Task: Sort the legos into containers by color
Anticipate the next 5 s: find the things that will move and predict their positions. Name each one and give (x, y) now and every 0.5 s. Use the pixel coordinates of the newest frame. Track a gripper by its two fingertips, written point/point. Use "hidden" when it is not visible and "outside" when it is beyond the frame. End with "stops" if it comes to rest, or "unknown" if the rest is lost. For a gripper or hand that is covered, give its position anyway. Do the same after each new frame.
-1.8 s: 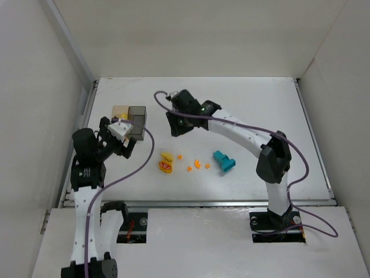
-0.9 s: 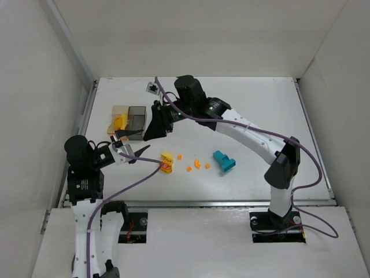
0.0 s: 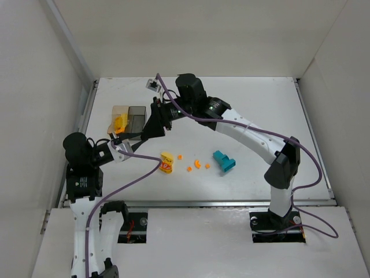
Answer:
curved orange lego: (197, 164) (197, 164) (197, 164) (197, 164) (197, 164) (197, 164) (197, 164) (197, 164) (197, 164) (165, 132) (148, 128)
robot's left gripper: (146, 132)/(148, 137) (137, 125)/(140, 128) (115, 121)/(119, 121) (108, 120)/(119, 120) (104, 109)/(126, 110) (94, 108)/(119, 109) (90, 117)/(117, 118) (78, 127)/(104, 123) (80, 126)/(104, 123) (118, 118)/(137, 132) (136, 117)/(150, 140)
robot's right gripper: (140, 138)/(143, 131) (146, 126)/(156, 120) (180, 111)/(198, 111) (182, 115)/(200, 114) (188, 128)/(205, 123) (194, 166)/(205, 160) (193, 165)/(201, 161) (193, 166)/(200, 162) (194, 164)/(197, 163) (164, 133)/(167, 132) (145, 130)/(146, 128)

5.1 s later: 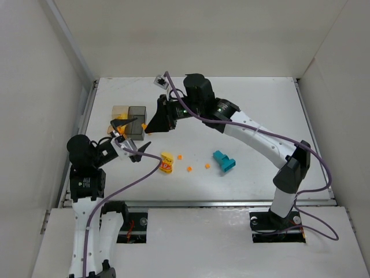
robot's left gripper: (138, 118)/(151, 140) (144, 123)/(151, 137) (144, 124)/(152, 143) (146, 127)/(150, 138) (141, 125)/(147, 134) (120, 124)/(128, 125) (113, 126)/(121, 125) (107, 114)/(128, 115) (101, 122)/(124, 121) (107, 128)/(129, 128) (105, 129)/(128, 129)
robot's right gripper: (145, 130)/(146, 129) (144, 135)/(145, 134) (143, 135)/(144, 134) (143, 135)/(144, 134) (147, 134)/(155, 128) (175, 116)/(190, 115) (180, 112)/(195, 112) (185, 117)/(201, 116) (197, 154)/(201, 152) (205, 168)/(213, 165) (208, 166)/(209, 165)

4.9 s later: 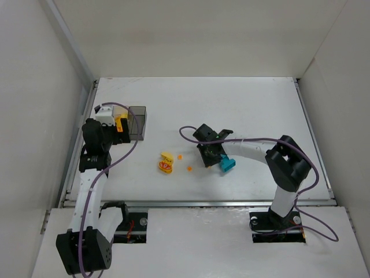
small orange lego: (209, 166) hidden (149, 125) (147, 128) (145, 128) (144, 127) (144, 128) hidden hidden hidden hidden
robot's left gripper: (105, 129)/(128, 129) (121, 129)/(140, 140) (139, 116)/(148, 138) (146, 118)/(151, 133) (147, 122)/(150, 129) (148, 123)/(149, 128) (144, 124)/(146, 128) (114, 123)/(118, 122) (111, 124)/(120, 122) (112, 117)/(127, 115) (105, 114)/(122, 113)
robot's right gripper: (207, 166)/(210, 165) (197, 156)/(199, 156) (152, 119)/(153, 118) (147, 128)/(148, 127) (145, 128)/(146, 127) (145, 128)/(146, 126) (151, 121)/(159, 117) (166, 112)/(180, 109) (171, 110)/(185, 108) (174, 121)/(189, 116) (176, 161)/(185, 154)

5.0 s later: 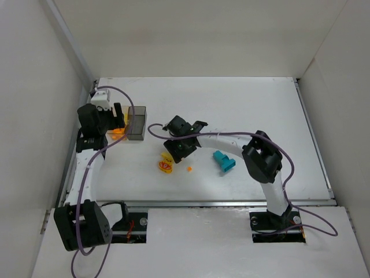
small orange lego: hidden hidden hidden hidden hidden hidden hidden (148, 136) (141, 177) hidden hidden
robot's left gripper: (105, 115)/(122, 115) (105, 119)/(122, 119) (105, 119)/(122, 119) (109, 119)/(125, 120) (137, 117)/(145, 134) (150, 117)/(152, 133) (156, 119)/(158, 130) (155, 120)/(156, 125) (154, 120)/(156, 126) (136, 130)/(143, 140) (121, 139)/(131, 145)
robot's right gripper: (176, 161)/(186, 154) (177, 158)/(184, 154) (177, 159)/(182, 155) (178, 157)/(181, 155) (169, 124)/(171, 122) (152, 126)/(153, 124) (150, 126)/(151, 125) (151, 125)/(152, 124) (151, 125)/(152, 124) (165, 128)/(173, 124) (180, 149)/(192, 143)

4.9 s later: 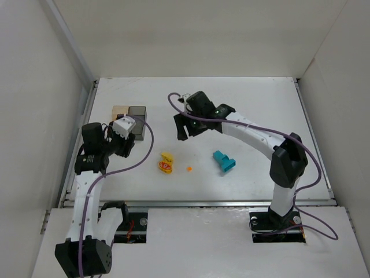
robot's left gripper: (124, 137)/(133, 143) (111, 142)/(124, 146) (106, 141)/(121, 145) (104, 141)/(120, 145) (103, 141)/(120, 145) (98, 141)/(116, 144) (69, 153)/(91, 144) (66, 154)/(88, 144) (67, 153)/(90, 143) (68, 151)/(91, 142) (70, 150)/(93, 141)
robot's right gripper: (178, 138)/(190, 133) (184, 167)/(193, 160) (185, 171)/(198, 164) (186, 170)/(197, 164) (188, 169)/(190, 167) (181, 161)/(183, 160) (122, 106)/(125, 105) (117, 119)/(119, 119) (110, 119)/(120, 117) (126, 119)/(142, 114) (160, 148)/(173, 142)

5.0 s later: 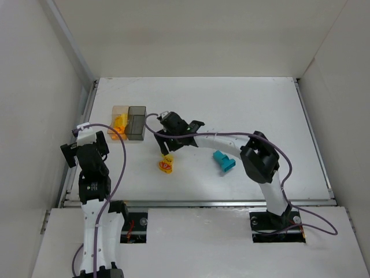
rounded yellow lego with red pattern: (165, 167) (165, 167) (166, 167) (163, 164) (163, 122) (162, 123) (161, 121) (146, 121) (121, 120) (123, 119) hidden
yellow lego brick: (167, 157) (167, 157) (169, 158) (168, 157) (172, 120) (171, 122) (174, 121) (191, 125) (189, 127) stops
robot's left gripper: (70, 150)/(93, 141) (70, 150)/(93, 141) (71, 149)/(94, 141) (89, 142)/(112, 142) (139, 128)/(153, 142) (161, 123)/(166, 131) (165, 125)/(167, 126) (153, 125)/(156, 127) (112, 118)/(119, 118) (108, 121)/(126, 123) (138, 108)/(152, 121)
robot's right gripper: (162, 151)/(175, 145) (164, 155)/(172, 149) (164, 157)/(171, 152) (164, 154)/(168, 152) (170, 109)/(175, 108) (171, 111)/(176, 110) (171, 111)/(176, 110) (194, 116)/(199, 116) (190, 120)/(195, 120) (189, 120)/(194, 120) (181, 114)/(187, 113)

